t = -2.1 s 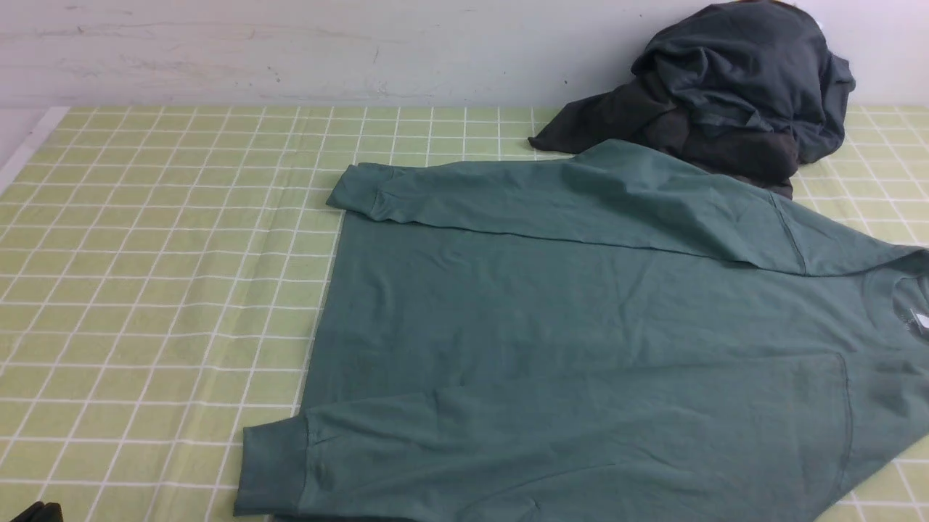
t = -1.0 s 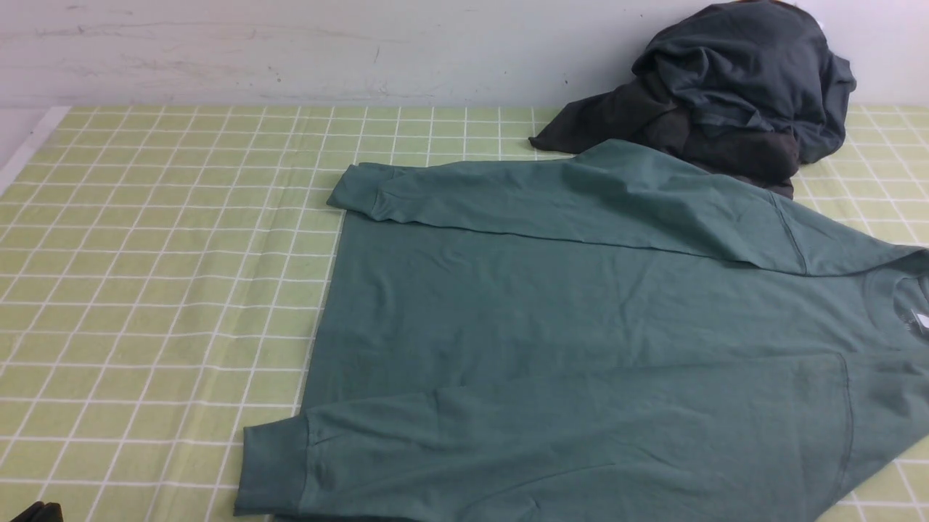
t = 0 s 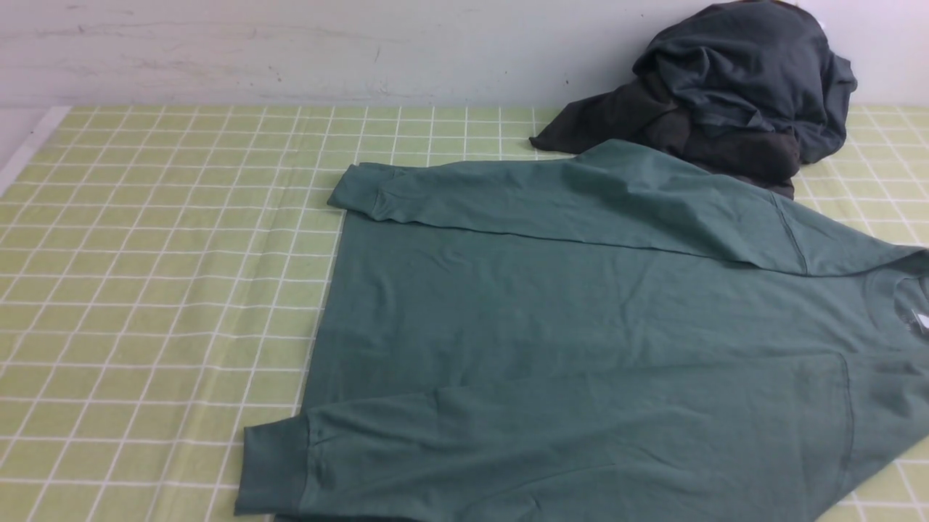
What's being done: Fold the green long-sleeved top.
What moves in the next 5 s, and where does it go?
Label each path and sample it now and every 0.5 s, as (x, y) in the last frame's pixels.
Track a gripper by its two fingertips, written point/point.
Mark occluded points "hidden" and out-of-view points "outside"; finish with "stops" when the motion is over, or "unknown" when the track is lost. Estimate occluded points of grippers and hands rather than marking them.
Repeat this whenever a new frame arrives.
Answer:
robot's left gripper: outside (141, 380)/(141, 380) (241, 448)/(266, 450) (271, 431)/(277, 431) (314, 175)/(317, 176) (328, 182)/(350, 185) (346, 191)/(366, 193) (373, 105)/(375, 106) (319, 337)/(326, 339) (298, 442)/(331, 476) outside
robot's right gripper: outside (922, 366)/(922, 366) (811, 480)/(811, 480) (796, 471)/(796, 471) (795, 468)/(795, 468) (791, 465)/(791, 465) (790, 459)/(790, 459) (791, 463)/(791, 463) (795, 459)/(795, 459) (791, 464)/(791, 464) (780, 467)/(780, 467)

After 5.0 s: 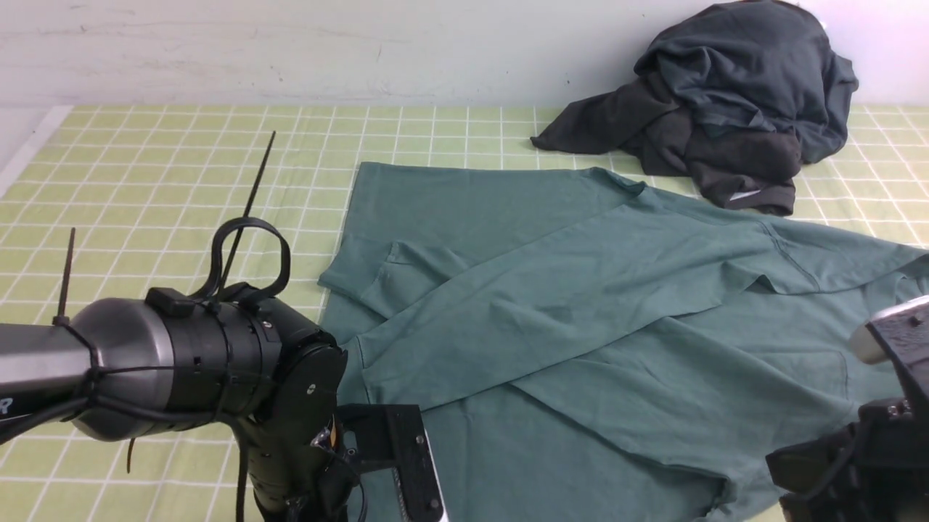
green long-sleeved top: (592, 354) (595, 344) (585, 355) (584, 357) (582, 358) (579, 359) (567, 339) (560, 293) (576, 270) (582, 263) (588, 257)
robot's left gripper: outside (302, 478)/(303, 479) (250, 498)/(251, 499) (250, 503)/(250, 504) (251, 504)/(251, 505) (252, 506)/(252, 507) (236, 489)/(236, 489) (297, 256)/(298, 257) (343, 171)/(343, 171) (271, 158)/(308, 160) (358, 226)/(362, 227)
robot's right gripper: (780, 467)/(780, 467) (781, 422)/(781, 422) (844, 472)/(842, 431) (862, 493)/(858, 454) (859, 505)/(857, 479) (851, 487)/(851, 481) (871, 444)/(871, 443) (816, 260)/(817, 259) (763, 179)/(764, 178) (759, 182)/(773, 176) (618, 211)/(618, 211)

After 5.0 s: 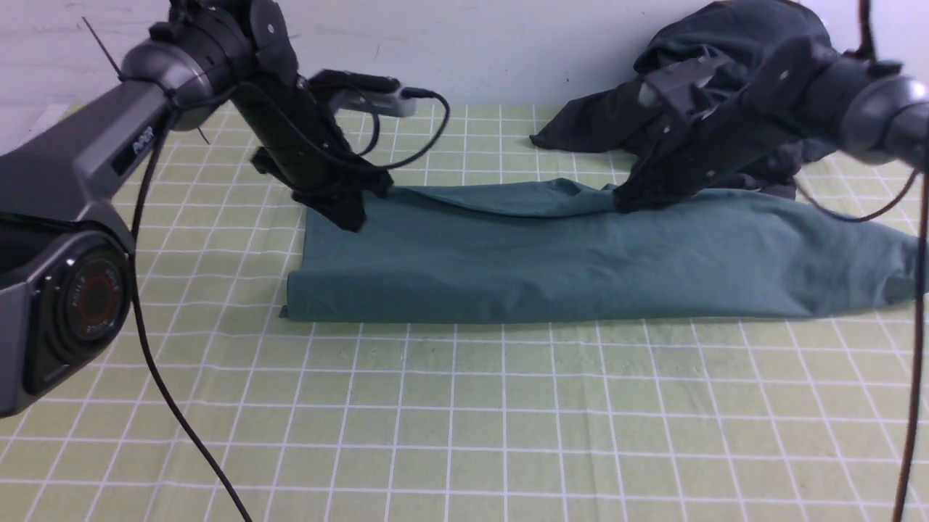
green long-sleeved top: (588, 257) (588, 251) (588, 251) (588, 251) (587, 252) (584, 254) (585, 253) (610, 245) (634, 237) (586, 262) (584, 265)
robot's left gripper: (358, 226)/(362, 227) (409, 274)/(409, 274) (367, 283)/(367, 283) (332, 325)/(332, 325) (373, 295)/(373, 295) (301, 209)/(301, 209) (183, 287)/(183, 287) (13, 450)/(13, 450) (84, 451)/(84, 451) (85, 479)/(85, 479) (87, 466)/(87, 466)
robot's right gripper: (618, 211)/(618, 211) (606, 130)/(606, 130) (800, 187)/(800, 187) (868, 272)/(869, 272) (873, 274)/(880, 275) (890, 229)/outside (876, 279)/(916, 285) outside (647, 52)/(651, 53) (483, 153)/(505, 153) (502, 176)/(519, 175)

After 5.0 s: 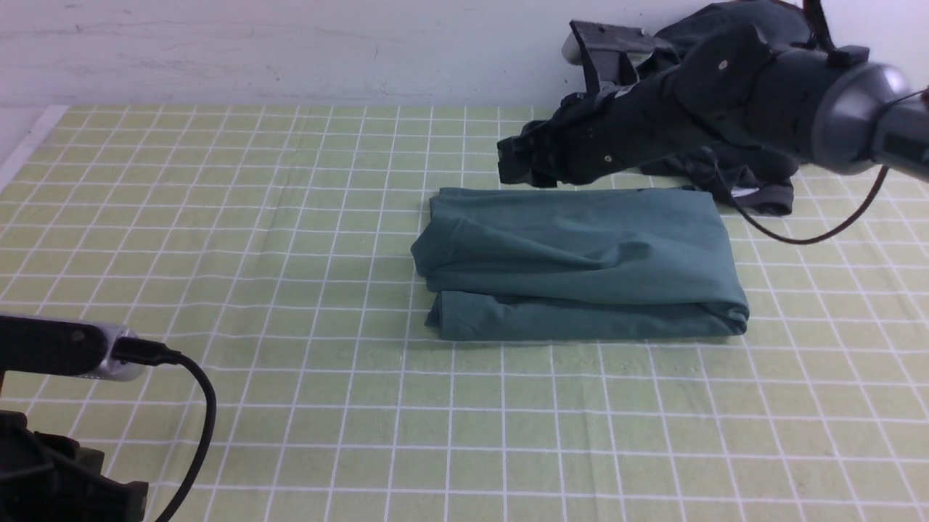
robot's left gripper: (87, 466)/(87, 466) (92, 457)/(92, 457) (17, 412)/(17, 412) outside outside outside outside outside outside (1, 450)/(1, 450) outside
robot's right gripper: (502, 176)/(519, 175) (418, 260)/(418, 260) outside outside outside outside outside outside stops

